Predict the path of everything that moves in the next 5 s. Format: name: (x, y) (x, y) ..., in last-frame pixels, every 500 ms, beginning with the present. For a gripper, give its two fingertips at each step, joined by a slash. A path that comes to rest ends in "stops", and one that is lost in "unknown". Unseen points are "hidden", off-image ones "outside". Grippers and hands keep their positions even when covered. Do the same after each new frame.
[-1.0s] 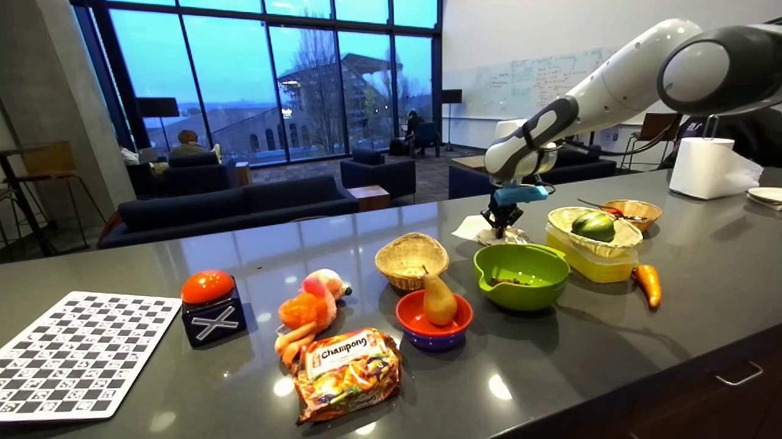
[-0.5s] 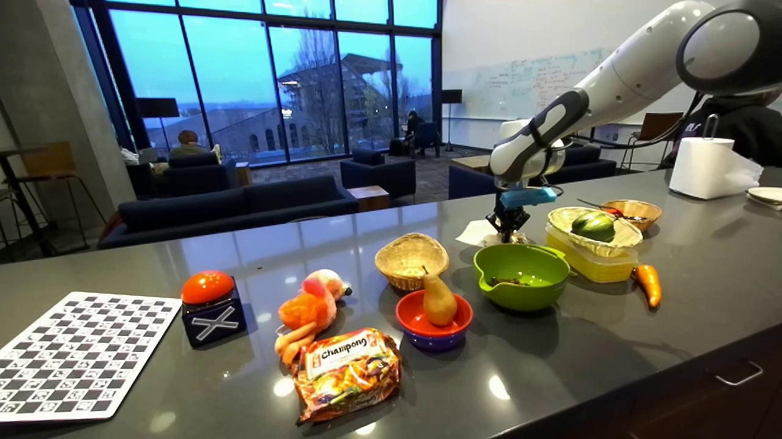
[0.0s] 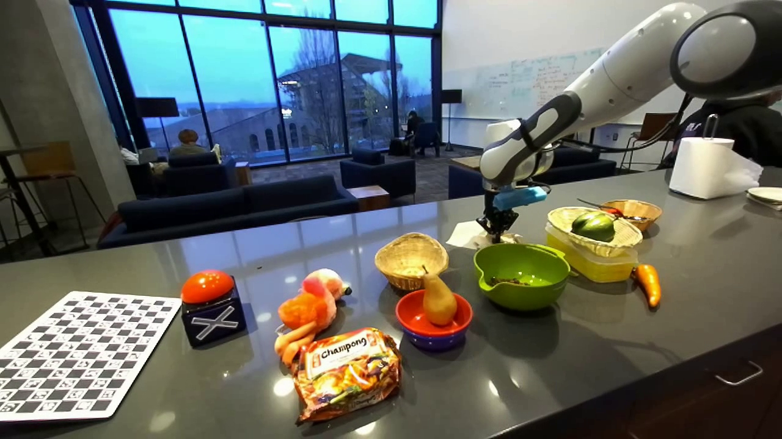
white paper towel: (484, 239) (465, 241) (445, 244) (434, 244) (443, 239) (458, 234) (472, 229) (489, 227) (500, 227) (500, 229) (491, 232)
gripper: (497, 245)/(496, 245) (471, 246)/(471, 246) (448, 248)/(448, 248) (440, 248)/(440, 248) (451, 243)/(451, 243) (466, 238)/(466, 238) (482, 234)/(482, 234) (498, 233)/(498, 233) (514, 234)/(513, 234) (514, 234)/(513, 234) (502, 237)/(502, 237)

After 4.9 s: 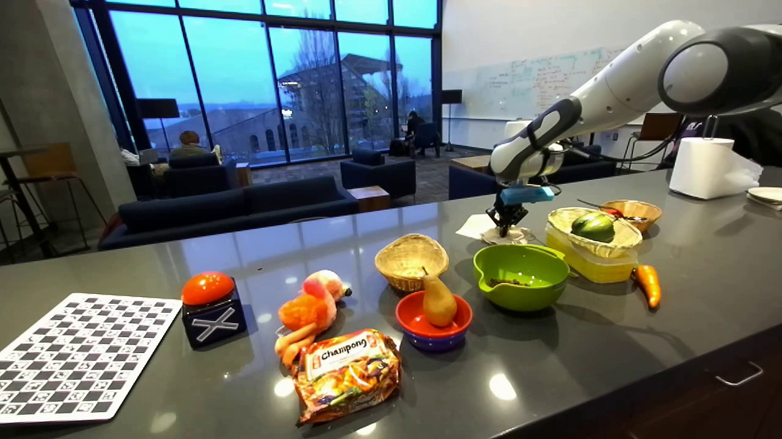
white paper towel: (492, 232) (482, 236) stops
gripper: (504, 237)/(504, 237) (492, 241)/(491, 241) (482, 244)/(482, 244) (481, 245)/(481, 245) (481, 245)/(481, 246) (481, 245)/(480, 246) (487, 243)/(473, 246) (487, 232)/(461, 238) (486, 225)/(459, 232) (495, 223)/(467, 231) (517, 217)/(487, 225)

